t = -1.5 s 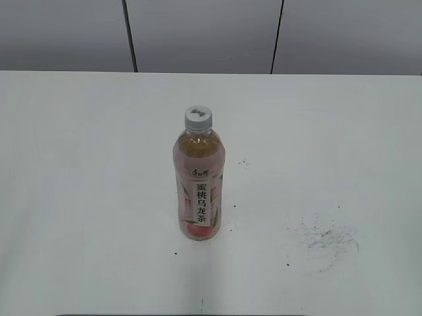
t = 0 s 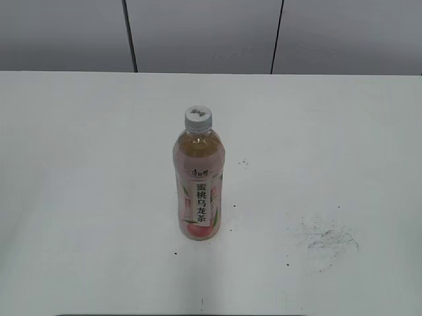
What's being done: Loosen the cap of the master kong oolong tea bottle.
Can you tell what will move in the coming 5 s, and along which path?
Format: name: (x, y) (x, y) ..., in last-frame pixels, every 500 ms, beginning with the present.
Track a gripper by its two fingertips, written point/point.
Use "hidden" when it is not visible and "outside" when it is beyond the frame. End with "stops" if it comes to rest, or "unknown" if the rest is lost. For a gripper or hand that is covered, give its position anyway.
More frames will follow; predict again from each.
robot's left gripper: outside outside (19, 32)/(45, 32) (56, 64)/(80, 68) (100, 124)/(121, 137) (130, 149)/(151, 178) (169, 155)/(187, 187) (190, 144)/(207, 173) (212, 150)/(229, 180) (221, 145)/(236, 173) (222, 148)/(235, 170)

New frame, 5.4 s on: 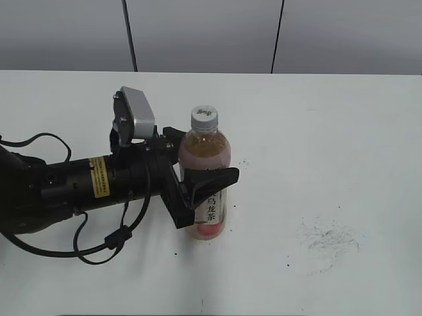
robot's right gripper: outside outside (365, 111)/(384, 94) (219, 60)/(245, 52) (198, 91)/(225, 81) (190, 115)/(217, 106) (195, 122)/(214, 115) (197, 125)/(208, 112) (209, 126)/(201, 108) (213, 124)/(192, 111) (211, 133)/(192, 98)

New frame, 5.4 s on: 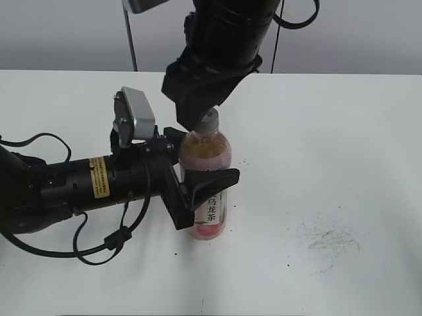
robot's right gripper: (190, 123)/(211, 102) (188, 119)/(212, 106) (197, 124)/(216, 114) (203, 126)/(211, 111) (213, 126)/(200, 110) (217, 121)/(194, 113) (219, 136)/(197, 97) (193, 128)/(218, 106) (193, 124)/(215, 112) (193, 129)/(214, 116) (202, 129)/(210, 114)

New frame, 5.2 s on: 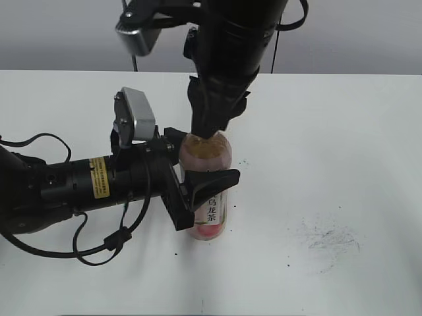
robot's right gripper: (205, 131)/(206, 113) (215, 129)/(194, 117) (221, 132)/(189, 113) (198, 141)/(210, 108) (190, 129)/(219, 118) (197, 124)/(217, 116) (206, 129)/(205, 111) (211, 128)/(189, 116) (216, 130)/(186, 112) (201, 130)/(222, 103) (191, 120)/(226, 115)

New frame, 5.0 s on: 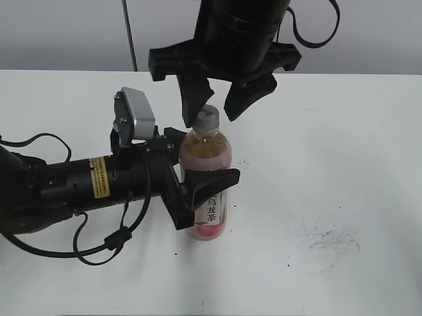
robot's right gripper: (191, 120)/(226, 115) (196, 124)/(213, 115) (207, 129)/(200, 111) (214, 124)/(191, 117) (216, 122)/(190, 116) (204, 139)/(202, 102) (188, 121)/(228, 113) (195, 121)/(215, 115) (203, 129)/(200, 111) (213, 123)/(189, 116) (213, 117)/(190, 118)

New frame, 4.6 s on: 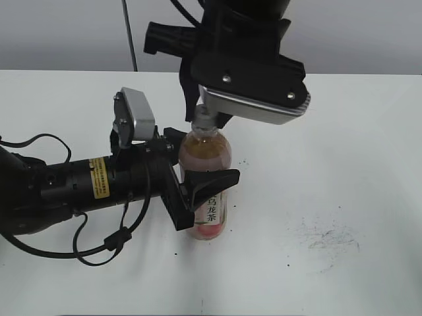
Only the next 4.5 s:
white bottle cap: (205, 117) (205, 115) (205, 115) (210, 114) (229, 103) (249, 93) (283, 111) (317, 179) (326, 215) (325, 222)
robot's right gripper: (213, 120)/(189, 117) (212, 116)/(190, 118) (210, 115)/(191, 120) (212, 112)/(192, 119) (216, 110)/(195, 115) (241, 91)/(218, 90) (293, 126)/(281, 113) (310, 180)/(316, 170) (321, 227)/(334, 214) (318, 224)/(341, 207)

